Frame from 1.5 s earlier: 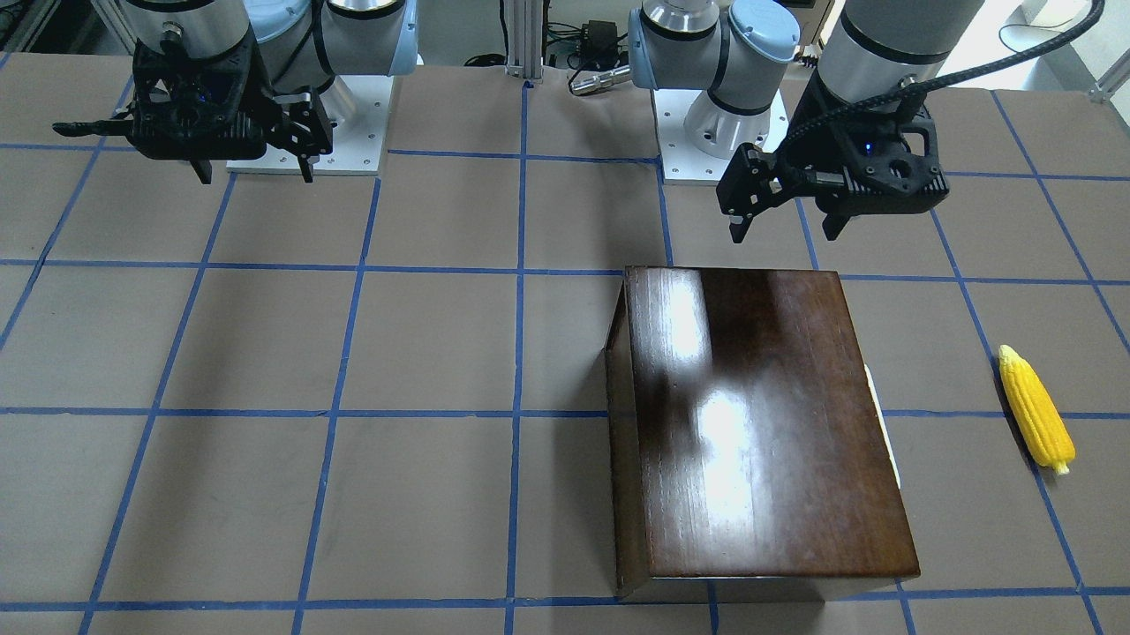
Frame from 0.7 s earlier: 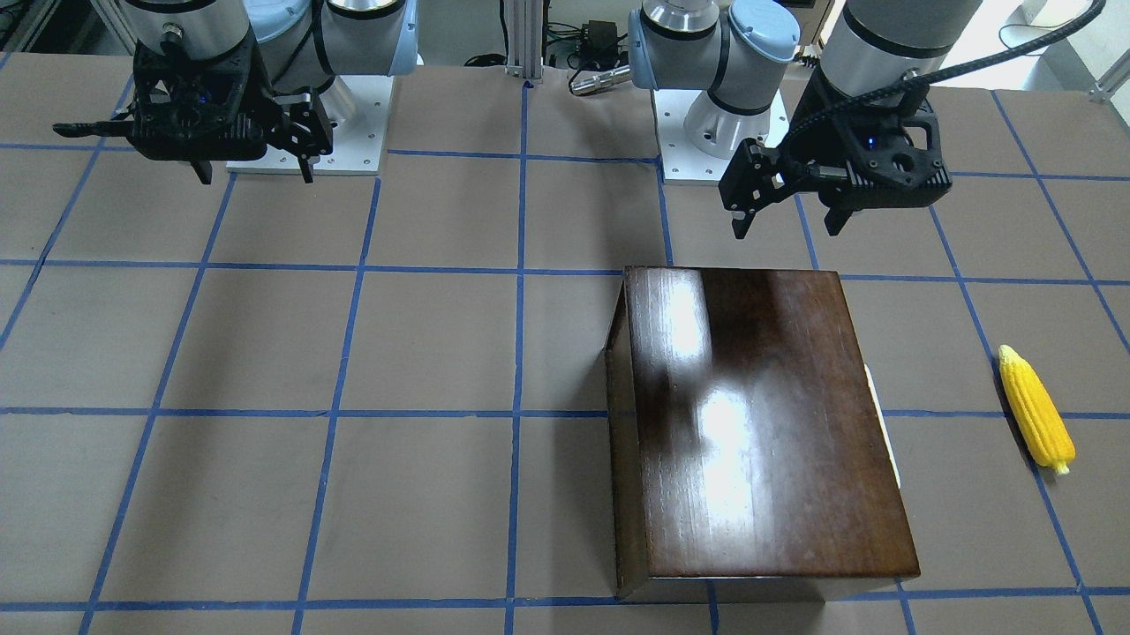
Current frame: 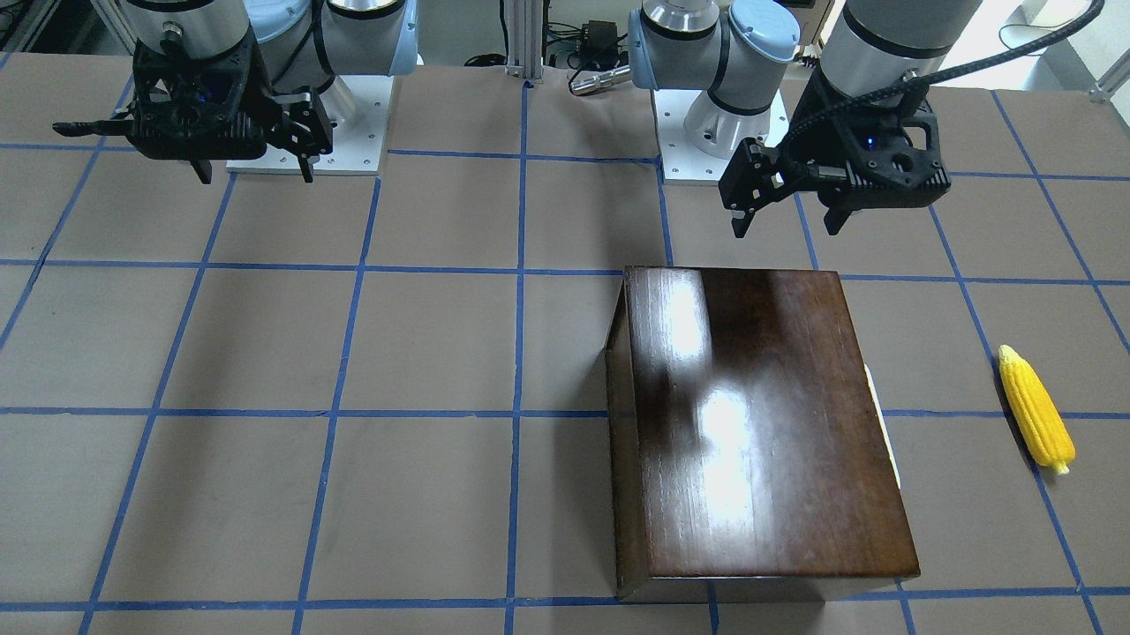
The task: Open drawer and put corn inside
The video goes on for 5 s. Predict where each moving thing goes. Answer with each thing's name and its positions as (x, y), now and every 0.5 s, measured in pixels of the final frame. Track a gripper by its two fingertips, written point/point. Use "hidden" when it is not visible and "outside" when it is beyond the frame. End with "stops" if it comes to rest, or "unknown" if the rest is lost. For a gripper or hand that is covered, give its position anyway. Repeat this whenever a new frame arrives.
robot's left gripper: (824, 230)/(740, 233) (892, 245)/(809, 247) (1032, 232)/(954, 236) (1053, 280)/(986, 288) (1016, 358)/(958, 366) (975, 402)/(925, 394) (945, 416)/(900, 403) (925, 425)/(879, 412) (915, 429)/(870, 416) stops

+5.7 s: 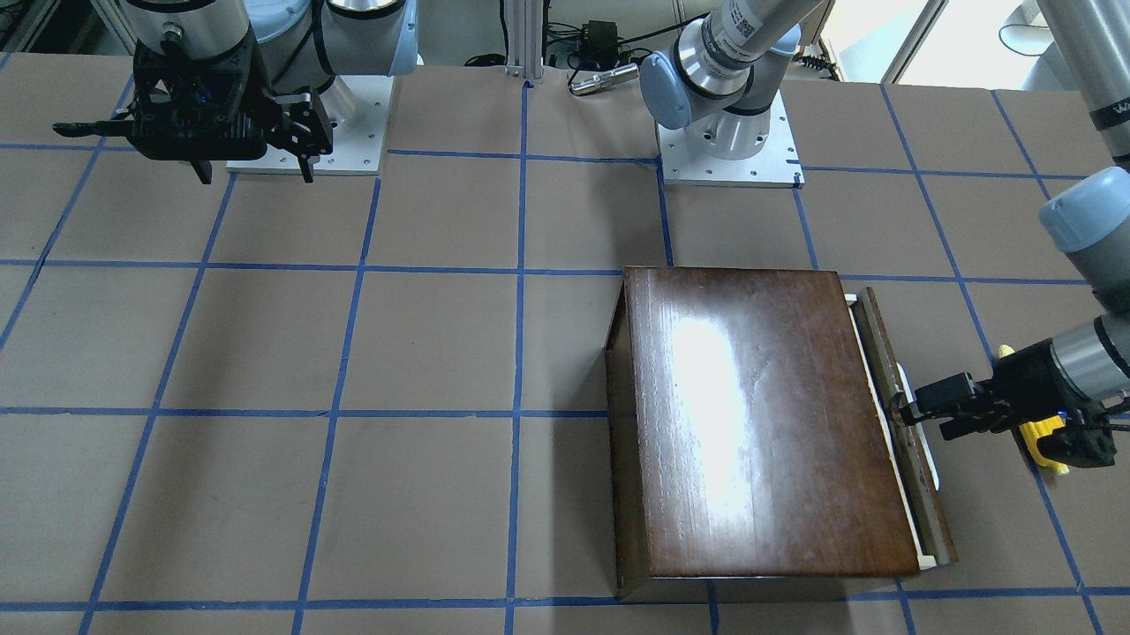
wooden drawer with white handle: (800, 429) (812, 429) (824, 429) (836, 429) (847, 429) (855, 429) stops
robot's left gripper: (936, 432)/(893, 421) (949, 429)/(907, 418) (963, 426)/(923, 415) (978, 421)/(938, 411) (994, 415)/(956, 406) (1001, 412)/(964, 404) (1053, 402)/(1007, 396) (1096, 403)/(1039, 402) (1086, 416)/(1028, 414) (1060, 422)/(1005, 421) (1050, 424)/(996, 422)

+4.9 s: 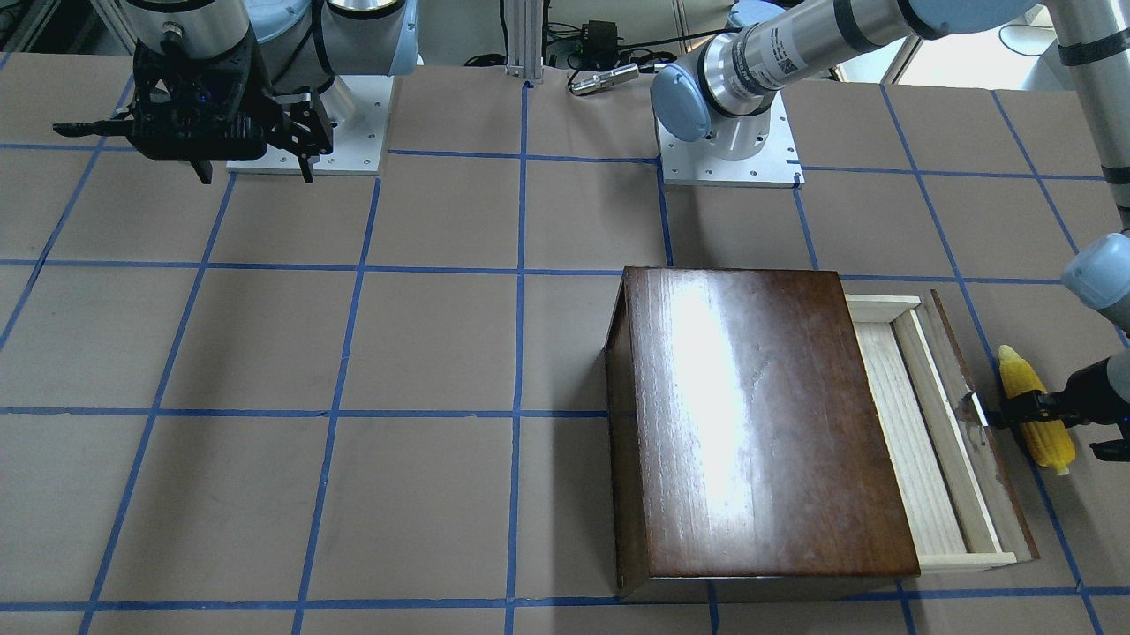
yellow corn cob: (1036, 409) (1039, 408) (1041, 408) (1054, 396) (1070, 381) (1086, 365) (1032, 364) (978, 363) (930, 364) (911, 379) (897, 390)
robot's left gripper: (1050, 424)/(997, 422) (1046, 424)/(994, 422) (1030, 426)/(1009, 426) (1023, 426)/(1016, 426) (1028, 425)/(1026, 425) (1051, 395)/(1048, 395) (1008, 374)/(1005, 373) (915, 385)/(912, 385) (919, 388)/(891, 389) (947, 380)/(879, 382) (913, 328)/(838, 333)

